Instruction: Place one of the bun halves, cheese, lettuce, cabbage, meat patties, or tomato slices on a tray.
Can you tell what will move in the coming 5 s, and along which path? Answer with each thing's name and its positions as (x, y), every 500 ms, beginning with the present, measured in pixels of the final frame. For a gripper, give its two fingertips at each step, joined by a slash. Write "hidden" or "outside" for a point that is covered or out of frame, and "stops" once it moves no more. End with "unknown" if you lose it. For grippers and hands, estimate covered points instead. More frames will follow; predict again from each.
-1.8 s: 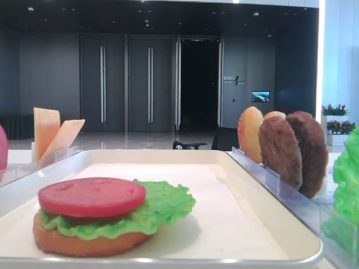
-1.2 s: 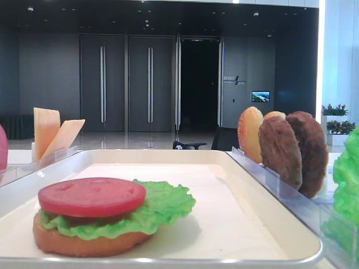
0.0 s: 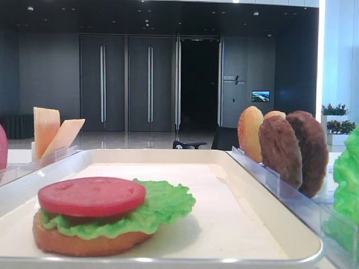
robot's right gripper: outside outside (333, 3)/outside (274, 11)/(337, 20) (247, 50)/(303, 57) (260, 65)/(314, 68) (233, 83)/(283, 89) (223, 105)/(270, 111) (237, 108)/(283, 110) stops

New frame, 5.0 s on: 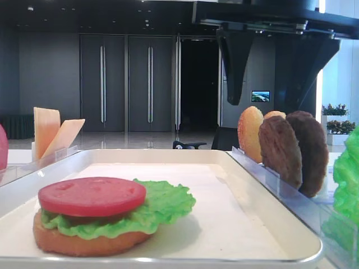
brown meat patty: (280, 154) (280, 154) (280, 154) (280, 155) (280, 156) (278, 132) (266, 90) (160, 40) (61, 14) (41, 69) (56, 120)
robot's right gripper: (235, 107)/(281, 110) (234, 121)/(280, 123) (233, 136)/(278, 137) (252, 147)/(272, 146) (260, 144)/(276, 143) (261, 122)/(276, 122) (256, 75)/(271, 77) outside outside (45, 9)/(60, 32) (63, 85)/(77, 103)

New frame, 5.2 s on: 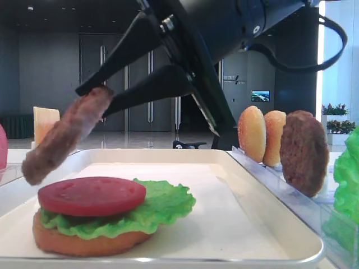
brown meat patty: (68, 135) (79, 140) (86, 138) (82, 137) (81, 151) (86, 157) (95, 165) (107, 187) stops
robot's right gripper: (73, 96)/(86, 113) (88, 106)/(101, 122) (94, 103)/(106, 119) (93, 101)/(105, 118) (90, 114)/(102, 131) (92, 117)/(105, 135) (92, 93)/(132, 141) (134, 64)/(172, 100) (254, 43)/(289, 63) outside outside

